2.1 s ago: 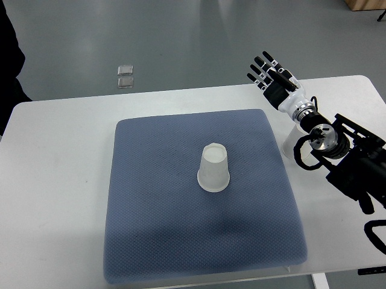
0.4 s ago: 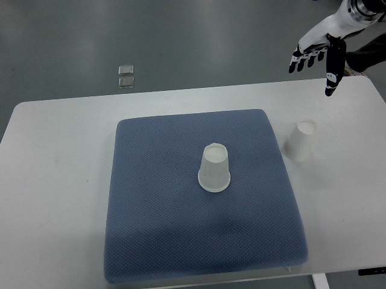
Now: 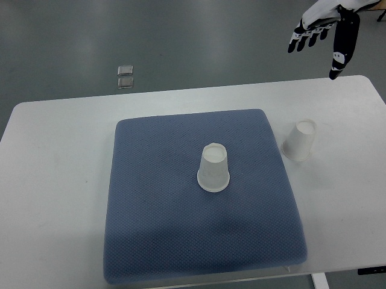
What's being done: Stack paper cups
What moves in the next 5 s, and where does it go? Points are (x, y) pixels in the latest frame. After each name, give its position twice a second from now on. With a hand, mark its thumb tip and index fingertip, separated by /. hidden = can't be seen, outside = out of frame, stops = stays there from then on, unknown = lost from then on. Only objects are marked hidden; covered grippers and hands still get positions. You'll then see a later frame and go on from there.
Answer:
white paper cup: (299, 141) (299, 141) (299, 141) (299, 141) (299, 141) (299, 141) (299, 141) (299, 133) (300, 91) (301, 50) (256, 77)
five-fingered robot hand: (332, 78)/(289, 51) (326, 98)/(292, 70) (317, 119)/(290, 93) (319, 130)/(295, 105) (313, 139)/(291, 114) (313, 143)/(293, 119) (312, 146)/(294, 125) (311, 136)/(295, 119) (314, 92)/(293, 74) (317, 48)/(290, 30) (271, 75)/(244, 58)

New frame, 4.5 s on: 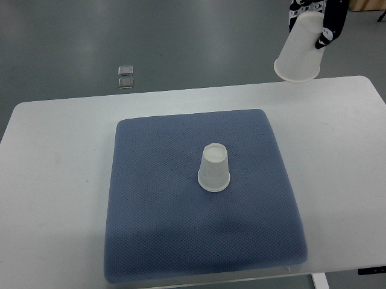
white paper cup: (301, 49) (257, 77) (213, 104) (201, 120) (212, 128) (218, 135) (217, 139) (215, 143) (218, 144) (214, 165) (214, 165)
five-fingered robot hand: (318, 48)/(291, 30) (272, 75)/(245, 58) (226, 102)/(199, 85) (214, 118)/(187, 102) (224, 127)/(199, 111) (229, 134)/(205, 119) (228, 139)/(204, 123) (229, 144)/(204, 128) (227, 144)/(203, 127) (227, 130)/(204, 111) (224, 100)/(207, 74)

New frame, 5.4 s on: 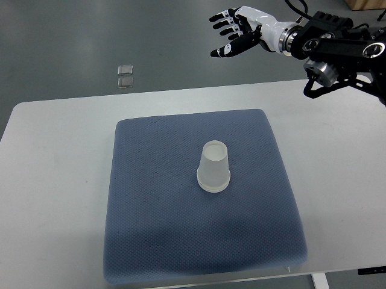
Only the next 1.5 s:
five-fingered robot hand: (212, 54)/(210, 20) (228, 25)/(242, 10) (238, 43)/(250, 28) (247, 61)/(259, 46)

